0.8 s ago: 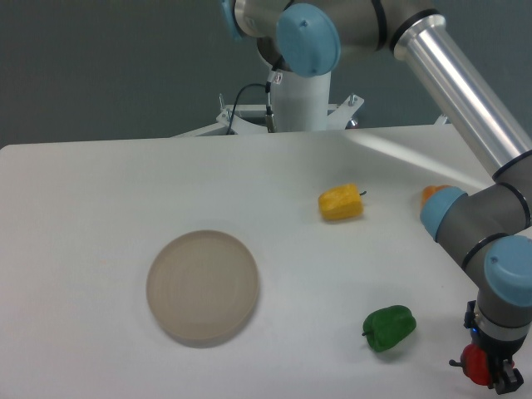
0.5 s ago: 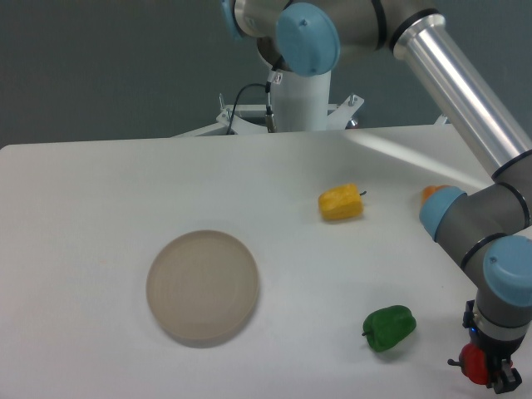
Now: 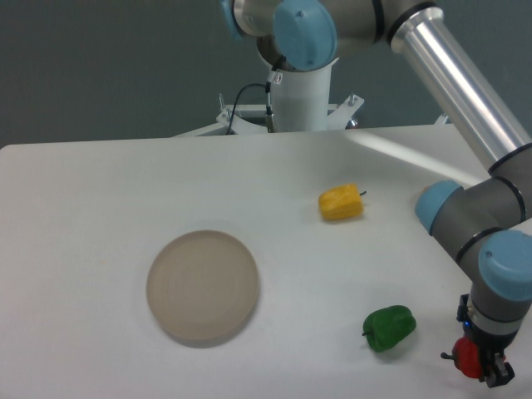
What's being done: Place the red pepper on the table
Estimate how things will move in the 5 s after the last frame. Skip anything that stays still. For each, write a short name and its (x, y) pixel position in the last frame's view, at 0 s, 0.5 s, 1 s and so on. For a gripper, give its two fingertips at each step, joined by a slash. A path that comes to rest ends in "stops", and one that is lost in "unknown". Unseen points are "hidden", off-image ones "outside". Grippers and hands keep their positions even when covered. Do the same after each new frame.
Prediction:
red bell pepper: (475, 357) (431, 316) (387, 275) (345, 244) (319, 246) (308, 250) (302, 253) stops
gripper: (483, 376)/(469, 342) (450, 328)/(437, 296) (409, 280)/(399, 250) (346, 256)/(336, 229) (318, 260)/(309, 235) (312, 263)/(301, 237) (306, 267)/(296, 241) (305, 268)/(298, 242) stops

